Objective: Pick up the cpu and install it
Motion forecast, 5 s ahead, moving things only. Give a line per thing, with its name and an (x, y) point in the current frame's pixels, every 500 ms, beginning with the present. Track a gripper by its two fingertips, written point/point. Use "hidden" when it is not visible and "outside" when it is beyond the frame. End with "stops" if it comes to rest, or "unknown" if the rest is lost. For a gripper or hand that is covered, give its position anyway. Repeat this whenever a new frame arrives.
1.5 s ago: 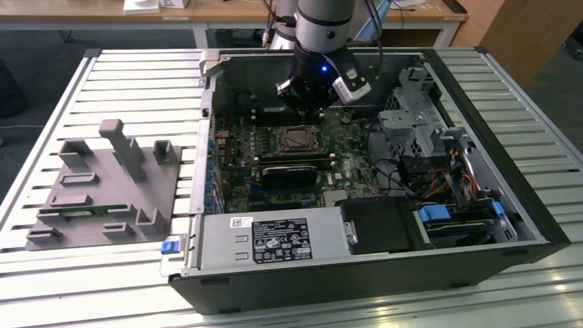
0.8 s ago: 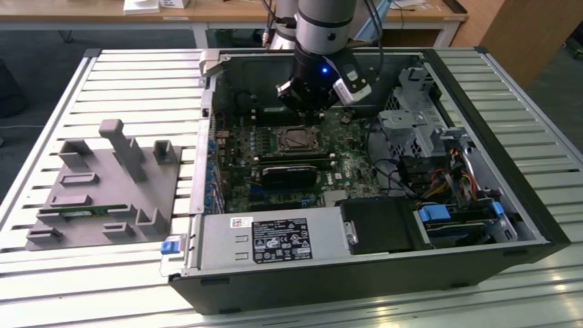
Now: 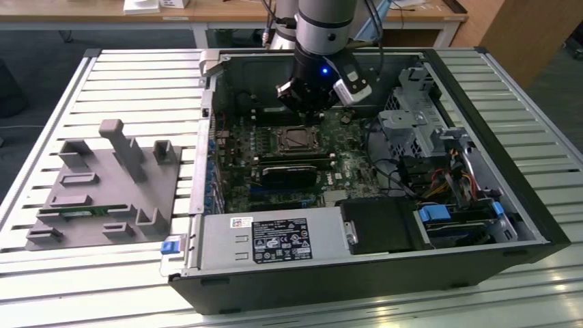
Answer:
gripper: (307, 128)/(306, 129) (307, 129)/(307, 129) (307, 129)/(307, 129) (307, 129)/(307, 129) (308, 133)/(307, 133) (308, 134)/(307, 134) (307, 135)/(307, 135) (308, 138)/(308, 138) (308, 140)/(307, 140) (303, 141)/(302, 141) (303, 143)/(303, 143)

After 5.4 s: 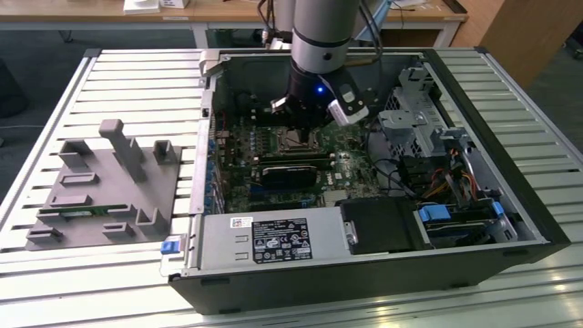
gripper: (303, 144)/(303, 144) (300, 145)/(300, 145) (299, 146)/(299, 146) (296, 147)/(296, 147) (295, 148)/(295, 148) stops

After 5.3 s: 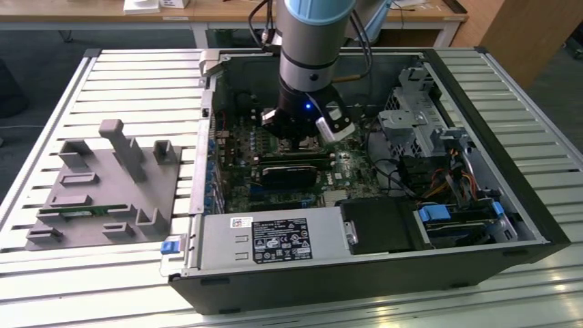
gripper: (294, 152)/(293, 152) (294, 152)/(293, 152) (291, 153)/(291, 153) (290, 154)/(289, 154) (288, 154)/(288, 154) (286, 155)/(285, 155) (284, 156)/(283, 156) stops

